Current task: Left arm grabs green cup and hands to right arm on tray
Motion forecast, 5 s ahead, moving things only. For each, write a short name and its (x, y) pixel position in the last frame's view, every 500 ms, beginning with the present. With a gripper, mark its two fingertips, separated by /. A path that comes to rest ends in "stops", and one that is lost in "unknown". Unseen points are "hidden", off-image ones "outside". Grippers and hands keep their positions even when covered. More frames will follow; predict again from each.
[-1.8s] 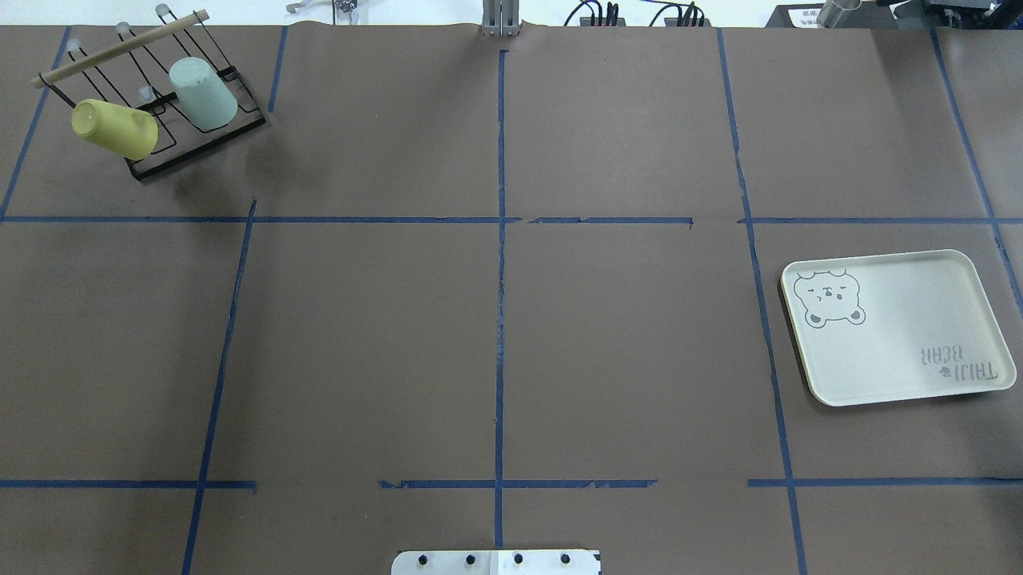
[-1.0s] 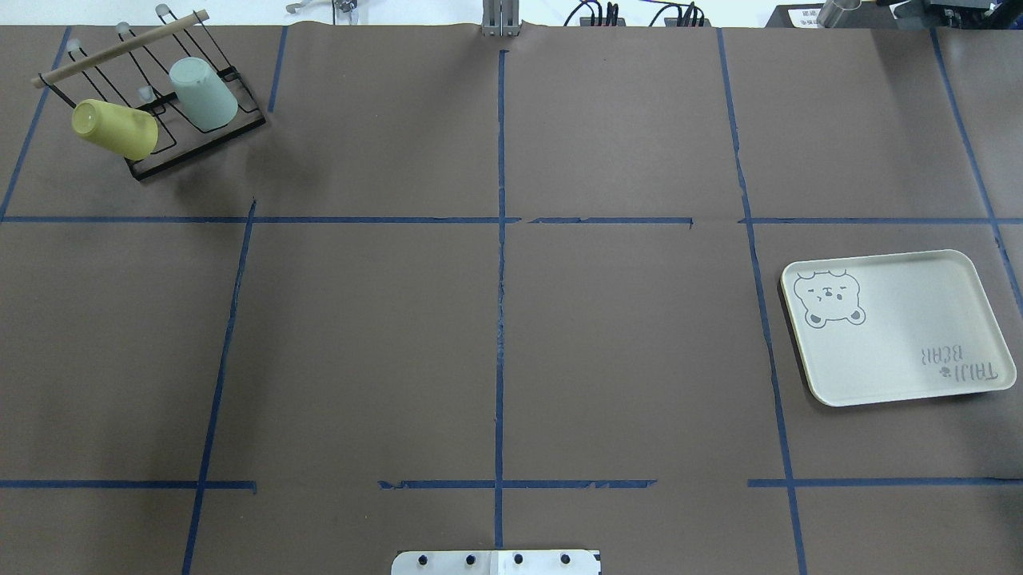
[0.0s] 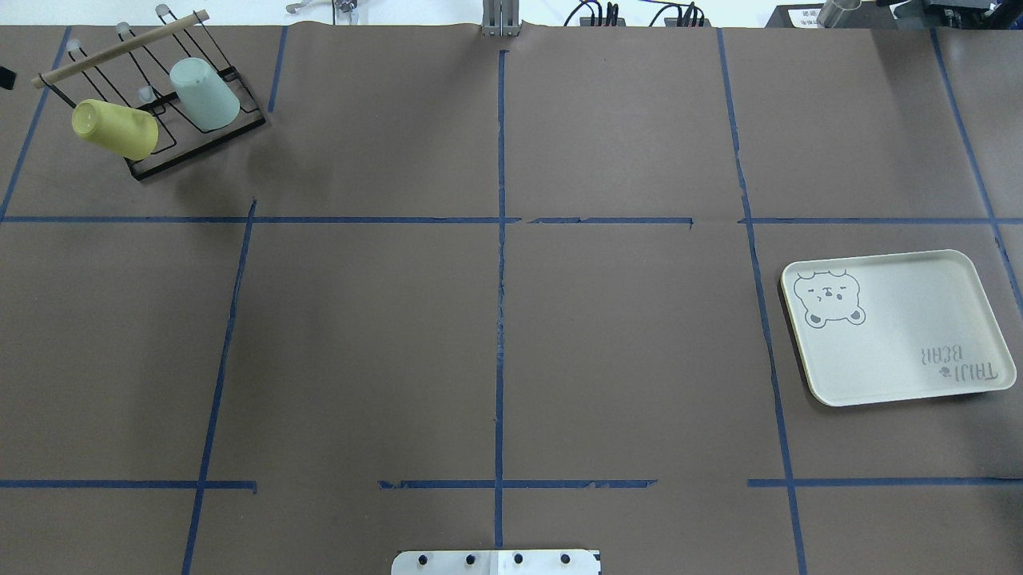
pale green cup: (205, 93) (205, 93) (205, 93) (205, 93) (205, 94) (205, 94) (195, 74) (172, 38) (198, 49) (302, 125) (364, 160)
robot's left gripper: outside/(57, 79) (133, 66)/(198, 76) (159, 68)/(219, 75) (165, 75)/(223, 82) (171, 79)/(229, 86) (175, 81)/(229, 87) (175, 63)/(215, 66) outside (166, 32)/(212, 22) (276, 117)/(314, 99) (368, 176)/(399, 149)
robot's right gripper: outside outside outside outside outside outside outside outside outside (1016, 240)/outside (908, 224)/(952, 240)

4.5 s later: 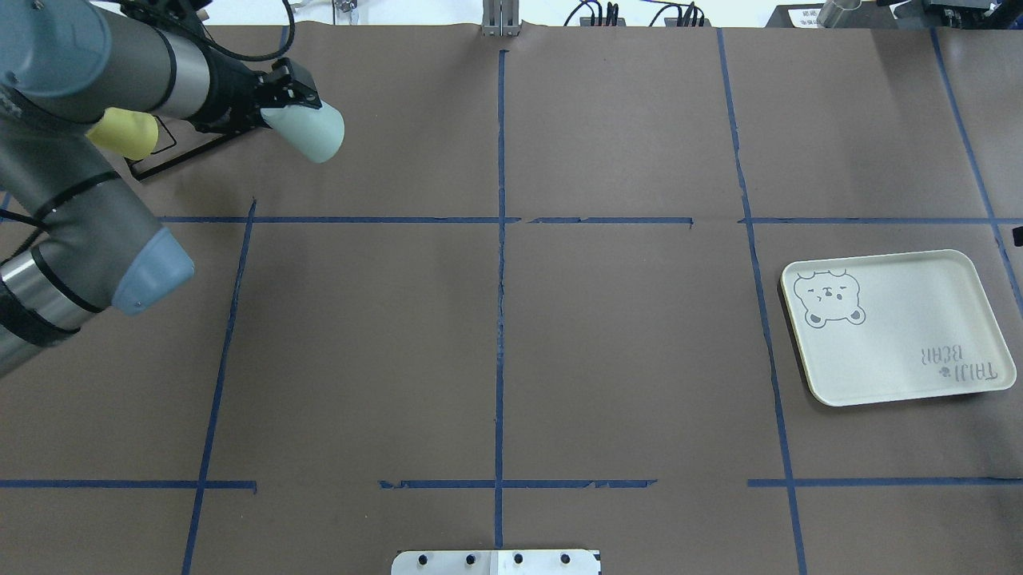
pale green cup: (304, 126) (366, 161) (427, 196) (489, 231) (504, 249) (509, 255) (512, 268) (515, 287) (518, 304) stops
robot's left gripper: (278, 119)/(316, 101) (370, 177)/(400, 150) (438, 217)/(459, 181) (479, 243)/(489, 200) (497, 266)/(503, 220) (498, 268)/(504, 221) (506, 280)/(511, 233) (503, 297)/(510, 250) (509, 315)/(518, 268) stops
robot's right gripper: (1013, 240)/outside (906, 223)/(949, 239) (799, 207)/(830, 233) (734, 212)/(748, 244) (617, 249)/(626, 283) (559, 280)/(570, 313) (553, 279)/(563, 312) (551, 278)/(561, 311) (551, 275)/(561, 309) (549, 272)/(558, 305) (542, 278)/(548, 297)

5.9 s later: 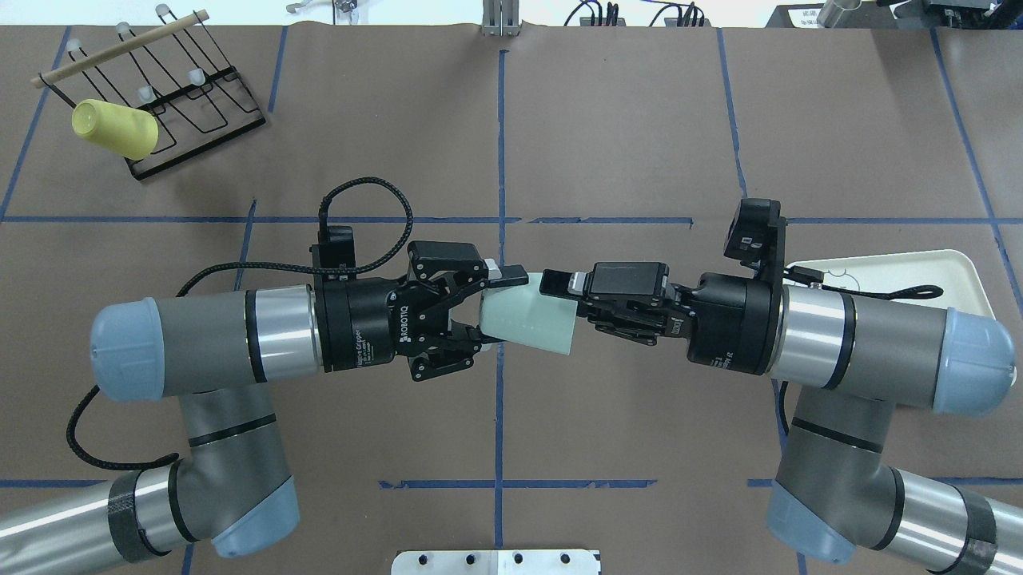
pale green cup: (529, 311) (532, 315) (535, 310) (538, 304) (548, 292) (618, 258) (738, 253) (876, 266) (1000, 279) (1004, 280) (989, 281)
robot's left gripper: (520, 324)/(528, 274) (522, 328)/(531, 278) (523, 329)/(532, 278) (503, 303)/(513, 235) (440, 208)/(458, 146) (340, 185)/(385, 145) (199, 183)/(266, 175) outside/(71, 200) outside outside outside
robot's right gripper: (541, 280)/(547, 296) (540, 282)/(545, 295) (541, 286)/(543, 290) (541, 288)/(542, 290) (546, 278)/(547, 279) (600, 241)/(601, 242) (715, 226)/(718, 226) (898, 244)/(900, 244) (986, 286)/(988, 285) (994, 284)/(996, 283) (969, 284)/(971, 284)

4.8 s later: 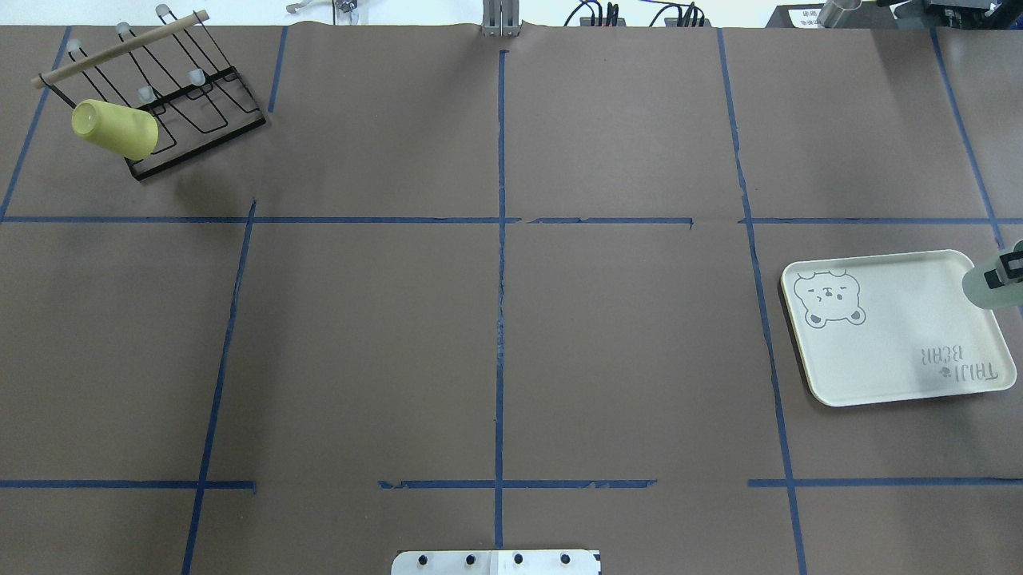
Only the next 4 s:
pale green cup: (1002, 278) (970, 286) (941, 302) (917, 316) stops
robot's right gripper: (986, 281)/(989, 281) (935, 295)/(938, 294) (907, 321)/(909, 321) (887, 320)/(896, 318) (887, 302)/(935, 293) (1001, 276)/outside outside outside outside

